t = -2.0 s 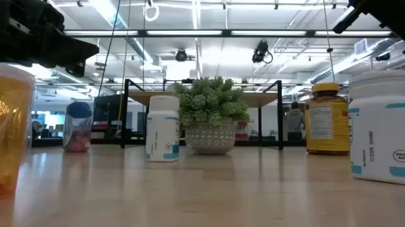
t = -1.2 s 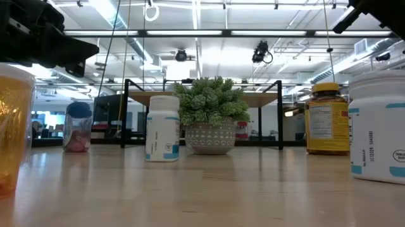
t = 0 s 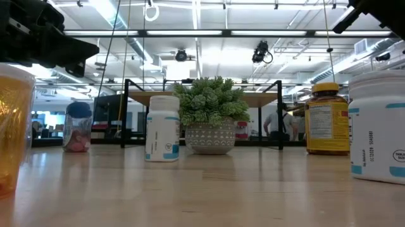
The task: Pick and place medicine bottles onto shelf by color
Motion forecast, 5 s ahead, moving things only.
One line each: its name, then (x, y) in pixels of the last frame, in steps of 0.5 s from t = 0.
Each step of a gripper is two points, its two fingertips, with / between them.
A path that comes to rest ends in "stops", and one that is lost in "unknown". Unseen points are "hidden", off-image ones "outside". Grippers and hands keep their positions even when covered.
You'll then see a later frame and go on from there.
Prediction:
robot's left gripper: (98, 52)/(96, 50) (98, 17)/(96, 15) outside outside outside outside outside outside outside stops
robot's right gripper: outside outside outside outside outside outside outside (307, 42)/(315, 51) (310, 56)/(327, 62) (316, 74)/(335, 80) (315, 89)/(335, 93)

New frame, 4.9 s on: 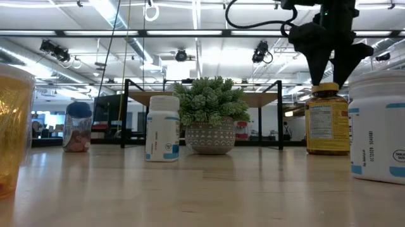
yellow supplement bottle: (327, 119) (327, 119) (307, 93) (286, 66) (255, 64) (244, 66) (247, 72) (249, 77) stops
robot's right gripper: (315, 87)/(335, 91) (313, 92)/(332, 96) (315, 92)/(329, 96) (279, 38)/(293, 49) (241, 33)/(251, 39) (244, 54)/(255, 57) (243, 60)/(254, 63) (242, 62)/(254, 66) (236, 60)/(250, 65) (249, 50)/(263, 55) (261, 55)/(275, 57)

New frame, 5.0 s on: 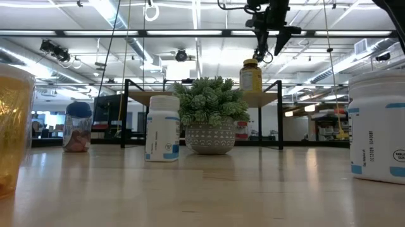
robot's left gripper: outside outside outside (136, 1)/outside (104, 54)/(97, 45) (93, 90)/(71, 87) (103, 101)/(75, 101) (88, 101)/(58, 97) (83, 104)/(58, 100) (64, 99)/(77, 97) (63, 107)/(82, 107)
robot's right gripper: (261, 55)/(275, 57) (262, 65)/(276, 66) (256, 64)/(270, 66) (256, 61)/(270, 65) (247, 32)/(259, 41) outside outside stops

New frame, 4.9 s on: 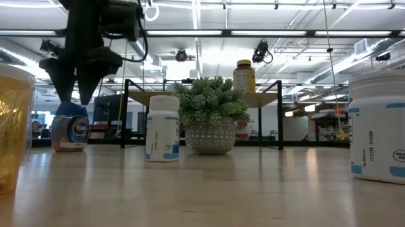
Tums bottle with blue cap: (70, 127) (73, 127) (76, 127) (104, 98) (142, 61) (156, 62) (158, 75) (156, 81) stops
robot's left gripper: (65, 105)/(84, 104) (64, 114)/(82, 117) (72, 118)/(84, 120) (90, 99)/(98, 97) (142, 53)/(151, 46) (152, 58)/(161, 54) (152, 75)/(160, 74) (150, 79)/(158, 79) (151, 79)/(158, 78) (150, 79)/(159, 78) (155, 53)/(166, 49)

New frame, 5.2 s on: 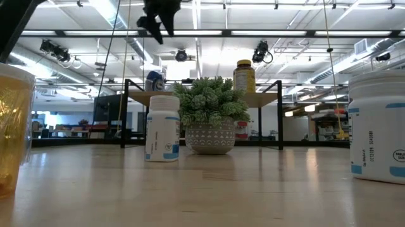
small white pill bottle: (163, 129) (163, 129) (163, 129) (163, 129) (163, 129) (163, 129) (163, 129) (163, 129) (162, 129) (159, 127) (166, 71)
robot's left gripper: (162, 43)/(172, 35) (176, 19)/(179, 4) (170, 35)/(164, 17) (159, 49)/(144, 27) (168, 88)/(151, 68) (171, 103)/(157, 92) (170, 114)/(155, 106) (172, 116)/(158, 109) (169, 117)/(156, 111) (167, 114)/(160, 110) (164, 61)/(158, 50)
robot's right gripper: outside outside/(278, 11) outside/(305, 14) (304, 5)/(329, 25) outside/(327, 21) outside/(337, 14) outside/(335, 15) outside/(335, 15) outside/(333, 15) outside/(332, 16) outside/(330, 16)

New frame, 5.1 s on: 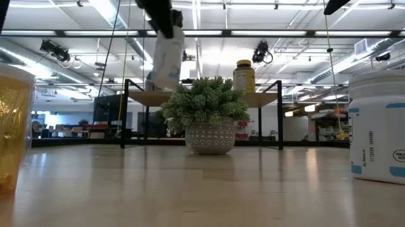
small white pill bottle: (168, 57) (188, 61) (186, 70) (182, 84) (183, 85) (181, 85) stops
robot's left gripper: (173, 51)/(169, 39) (185, 60)/(189, 55) (184, 63)/(188, 61) (181, 79)/(185, 78) (183, 79)/(187, 78) (181, 80)/(184, 78) (179, 80)/(184, 79) (182, 73)/(187, 72) (198, 41)/(204, 33) outside outside
robot's right gripper: outside/(329, 16) outside/(326, 15) outside/(328, 11) outside/(331, 10) outside/(331, 10) outside/(331, 10) outside/(331, 10) outside/(331, 10) outside/(352, 6) outside/(378, 29) (365, 18)/(398, 54)

